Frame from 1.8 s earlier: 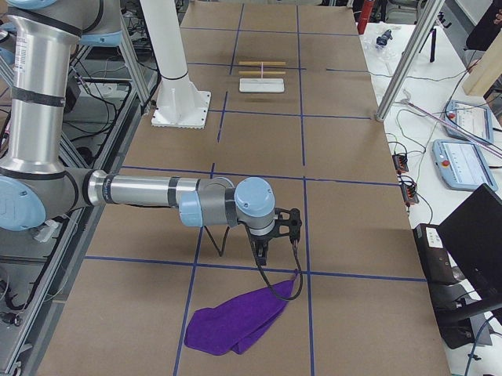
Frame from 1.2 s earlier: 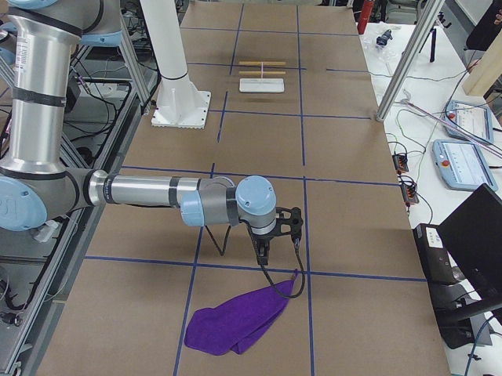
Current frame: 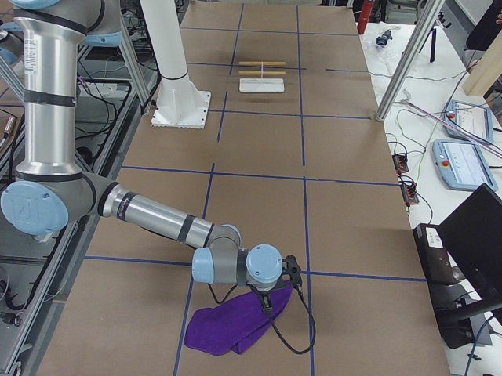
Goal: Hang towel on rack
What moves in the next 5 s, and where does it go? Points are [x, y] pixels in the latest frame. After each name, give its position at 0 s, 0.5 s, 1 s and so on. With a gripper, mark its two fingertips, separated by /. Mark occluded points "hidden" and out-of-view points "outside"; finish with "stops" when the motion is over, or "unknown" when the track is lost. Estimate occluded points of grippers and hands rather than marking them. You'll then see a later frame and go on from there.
purple towel: [237, 319] [237, 319] [237, 319] [237, 319] [237, 319] [238, 320] [238, 321] [258, 312] [281, 276] [303, 225] [306, 182]
robot's right gripper: [258, 274]/[264, 302] [244, 300]/[254, 327] [237, 317]/[247, 345] [236, 319]/[246, 348] [235, 320]/[245, 349] [237, 324]/[245, 345] [241, 331]/[243, 336] [255, 318]/[256, 321] [281, 276]/[283, 278] [307, 207]/[308, 209] [308, 148]/[309, 150]

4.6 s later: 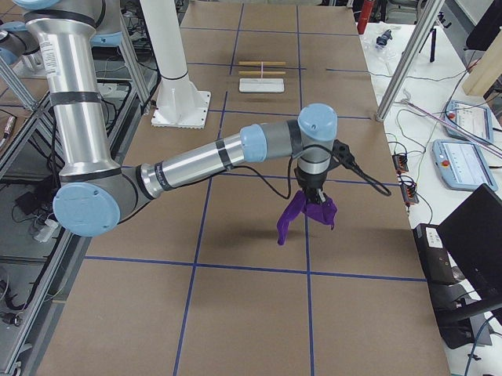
purple towel: [309, 211] [304, 170] [300, 129] [294, 92] [286, 66] [280, 53] [276, 48] [272, 46] [271, 45] stops
robot's left gripper: outside outside [302, 7]/[300, 10] [304, 21]/[304, 19] [297, 40]/[303, 33] [287, 52]/[297, 44] [277, 58]/[291, 50] [274, 58]/[289, 50] [274, 58]/[288, 49] [278, 57]/[282, 55] [280, 56]/[280, 56]
robot's right gripper: [309, 187]/[310, 189] [305, 137]/[306, 139] [296, 107]/[297, 108] [292, 74]/[292, 76] [282, 44]/[282, 46] [273, 33]/[273, 35] [270, 29]/[271, 31] [268, 28]/[268, 30] stops

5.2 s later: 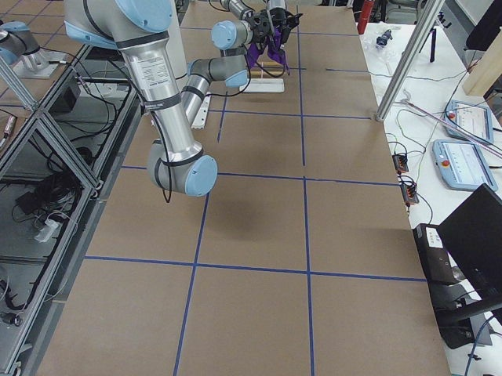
purple towel: [268, 49] [267, 61] [267, 72] [268, 71] [269, 70] [272, 69] [272, 68] [268, 71] stops
robot's left gripper: [280, 56]/[280, 56] [280, 56]/[280, 55] [282, 52]/[283, 52] [284, 44]/[285, 44] [281, 50]/[281, 50] [283, 47]/[283, 46] [282, 46]/[282, 45] [274, 52]/[274, 52] [270, 44]/[270, 44] [269, 46]/[269, 46] [269, 50]/[269, 50]
robot's right gripper: [264, 25]/[267, 35] [258, 25]/[264, 48] [261, 47]/[267, 71] [292, 92]/[296, 118] [316, 136]/[316, 162] [316, 173]/[317, 197] [301, 198]/[303, 221] [291, 200]/[294, 224] stops

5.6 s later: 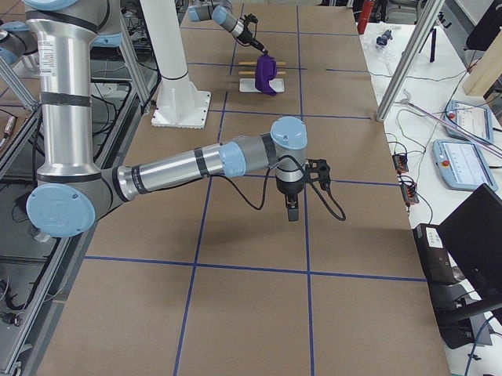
robot's left gripper: [264, 53]/[266, 54] [256, 51]/[262, 56] [261, 41]/[265, 48] [270, 32]/[271, 39] [280, 27]/[277, 35] [289, 9]/[284, 18] outside outside outside stops
robot's right gripper: [290, 195]/[293, 219] [291, 195]/[294, 219] [287, 199]/[289, 223] [282, 209]/[283, 234] [278, 217]/[279, 243] [274, 226]/[276, 253] [273, 227]/[274, 255] [273, 226]/[274, 254] [273, 226]/[274, 254] stops

